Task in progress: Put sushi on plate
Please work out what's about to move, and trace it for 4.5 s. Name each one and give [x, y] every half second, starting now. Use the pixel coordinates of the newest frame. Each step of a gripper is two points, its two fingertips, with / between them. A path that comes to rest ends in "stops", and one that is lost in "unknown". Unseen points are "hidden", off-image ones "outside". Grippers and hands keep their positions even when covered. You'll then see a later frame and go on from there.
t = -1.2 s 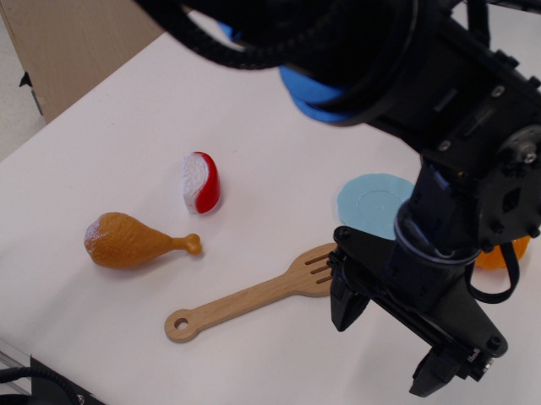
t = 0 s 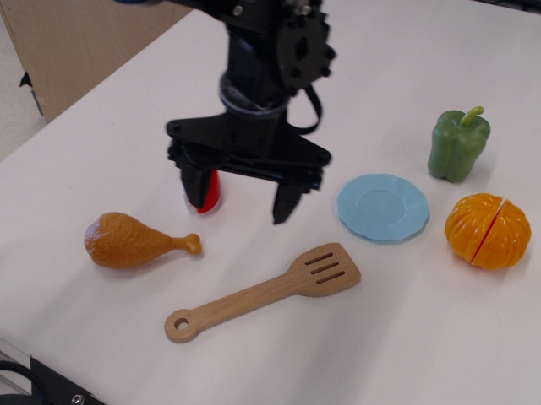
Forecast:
red and white toy sushi: [201, 183] [201, 183] [196, 184] [191, 184] [220, 183] [299, 178] [370, 181] [373, 191] [376, 199] [378, 202]
black robot gripper: [197, 207]/[278, 223] [162, 186]/[235, 185] [154, 183]/[220, 174] [161, 188]/[215, 178] [199, 183]/[245, 179] [277, 175]/[327, 179] [348, 175]/[399, 184] [352, 186]/[403, 191] [344, 178]/[409, 184] [324, 158]/[397, 166]

